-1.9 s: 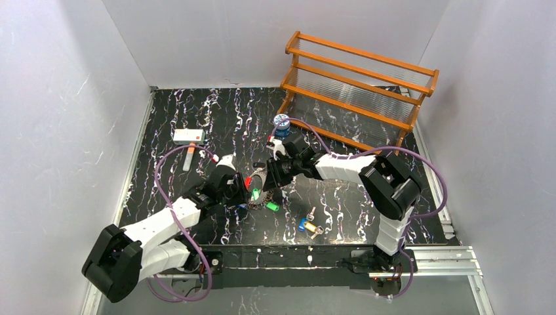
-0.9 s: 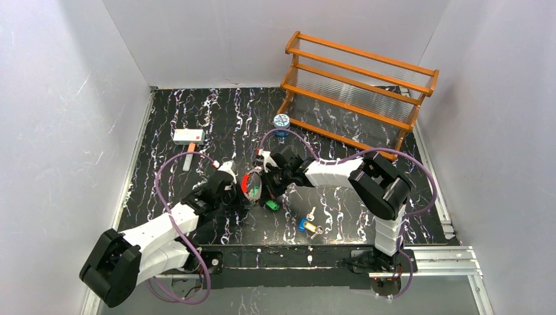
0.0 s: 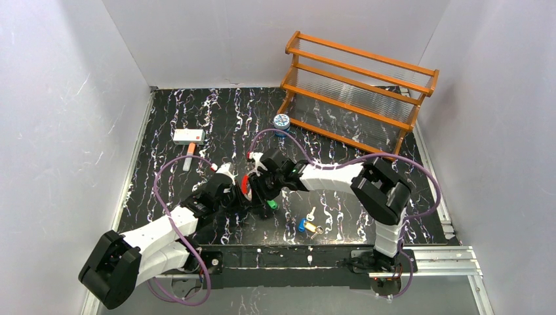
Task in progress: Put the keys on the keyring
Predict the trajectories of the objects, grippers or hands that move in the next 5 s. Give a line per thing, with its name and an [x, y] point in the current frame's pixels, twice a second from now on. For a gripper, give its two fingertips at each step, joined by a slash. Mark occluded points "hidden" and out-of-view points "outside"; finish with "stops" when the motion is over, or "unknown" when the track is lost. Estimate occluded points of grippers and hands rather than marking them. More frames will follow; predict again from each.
robot's left gripper: [251, 203]/[251, 203] [251, 203]/[251, 203] [248, 203]/[250, 202] [247, 201]/[248, 201] [248, 202]/[248, 202] [247, 199]/[247, 199] [240, 201]/[247, 199] [246, 200]/[248, 200] stops
robot's right gripper: [252, 204]/[259, 200] [253, 202]/[258, 199] [259, 201]/[259, 201] [261, 196]/[261, 196] [257, 198]/[257, 198] [250, 195]/[256, 191] [247, 189]/[249, 187] [251, 192]/[251, 192] [253, 193]/[253, 192] stops

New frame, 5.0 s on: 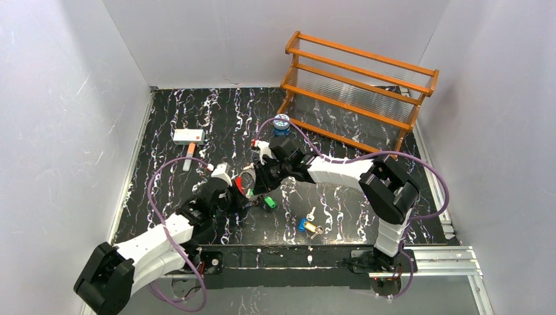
metal keyring with colored key tags: [248, 187] [249, 187] [260, 182] [258, 184] [256, 184] [254, 185] [253, 186] [252, 187] [251, 188] [250, 194] [250, 196]
robot's left gripper: [248, 200]/[249, 199] [226, 201]/[230, 200] [223, 204]/[227, 202] [225, 203]/[230, 201] [245, 200]/[252, 198] [264, 205]/[269, 204] [242, 198]/[252, 196] [240, 201]/[251, 198] [240, 199]/[251, 197] [237, 200]/[248, 197] [236, 200]/[248, 197]
robot's right gripper: [253, 193]/[256, 191] [239, 201]/[249, 192] [254, 201]/[259, 194] [274, 184]/[280, 180] [262, 186]/[269, 183] [254, 186]/[261, 183] [264, 186]/[274, 181] [261, 214]/[263, 213] [264, 199]/[271, 194] [261, 211]/[263, 209] [259, 203]/[264, 196]

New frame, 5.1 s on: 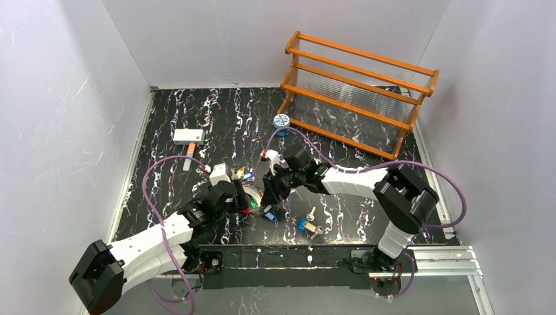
robot's left gripper: [236, 200]/[248, 197] [236, 200]/[248, 197] [236, 200]/[248, 197] [236, 199]/[248, 196] [237, 200]/[249, 197] [248, 210]/[253, 207] [256, 216]/[260, 214] [258, 219]/[262, 217] [259, 219]/[262, 218] [259, 217]/[259, 217] [253, 198]/[253, 198]
robot's right gripper: [261, 204]/[265, 197] [262, 223]/[262, 223] [263, 217]/[266, 213] [254, 215]/[257, 212] [259, 217]/[262, 214] [265, 207]/[268, 205] [269, 202]/[272, 200] [268, 203]/[272, 201] [269, 203]/[272, 201] [268, 203]/[273, 200] [267, 191]/[273, 184]

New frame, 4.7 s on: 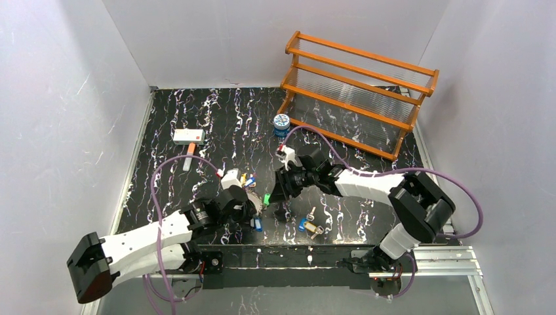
metal keyring with colored key tags: [250, 203] [254, 200] [261, 204] [265, 205] [268, 206] [271, 205] [273, 205] [274, 204] [272, 204] [269, 206] [268, 209]
robot's left gripper: [257, 210]/[257, 210] [252, 191]/[252, 191] [262, 193]/[262, 193] [268, 195]/[268, 195] [270, 194]/[270, 194] [258, 185]/[267, 196] [268, 194]/[272, 201] [273, 196]/[273, 197] [272, 194]/[272, 194] [268, 199]/[268, 199] [268, 199]/[268, 199]
robot's right gripper: [269, 200]/[275, 196] [266, 185]/[271, 175] [266, 193]/[265, 181] [269, 198]/[267, 190] [268, 195]/[268, 195] [272, 192]/[272, 192] [273, 194]/[273, 194] [273, 195]/[273, 195] [274, 197]/[273, 193] [281, 198]/[279, 187] [277, 198]/[275, 191]

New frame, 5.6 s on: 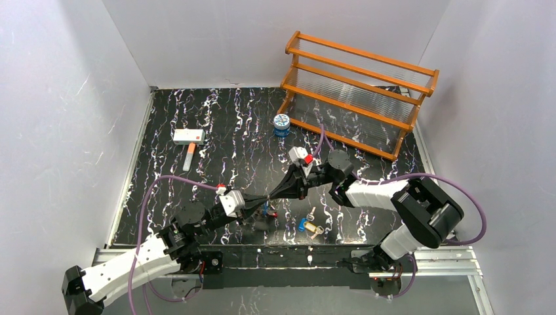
metal keyring with colored key tags: [268, 210] [266, 208] [262, 204] [263, 201] [264, 203] [266, 202] [265, 210] [266, 211] [267, 211] [256, 199] [244, 191]
robot's left gripper: [269, 199]/[269, 199] [262, 193]/[266, 200] [258, 196]/[261, 204] [263, 199]/[265, 204] [265, 197]/[265, 197] [260, 200]/[260, 200] [260, 200]/[260, 200] [262, 202]/[262, 202] [262, 201]/[262, 201] [252, 186]/[252, 186] [252, 185]/[252, 185]
robot's right gripper: [270, 196]/[270, 196] [264, 201]/[264, 201] [266, 196]/[266, 196] [265, 197]/[265, 197] [265, 196]/[265, 196] [270, 197]/[272, 183] [273, 202]/[272, 192] [268, 204]/[267, 196] [265, 200]/[264, 186] [266, 181]/[275, 163] [267, 172]/[279, 166]

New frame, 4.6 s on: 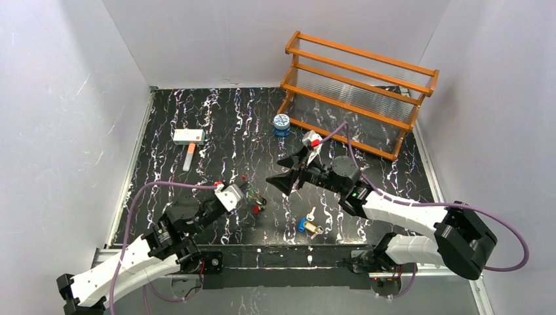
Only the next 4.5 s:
metal keyring with colored key tags: [255, 198] [244, 191] [247, 195] [248, 198] stops
robot's left gripper: [249, 183]/[249, 183] [253, 188]/[253, 188] [250, 188]/[250, 188] [251, 193]/[251, 193] [249, 193]/[249, 193] [250, 193]/[250, 193] [252, 195]/[252, 195] stops
robot's right gripper: [267, 177]/[278, 161] [267, 173]/[279, 168] [272, 186]/[277, 187] [270, 188]/[273, 189] [263, 192]/[266, 192] [256, 196]/[259, 197] [255, 188]/[259, 189] [255, 192]/[261, 194] [254, 182]/[263, 187] [253, 188]/[260, 191]

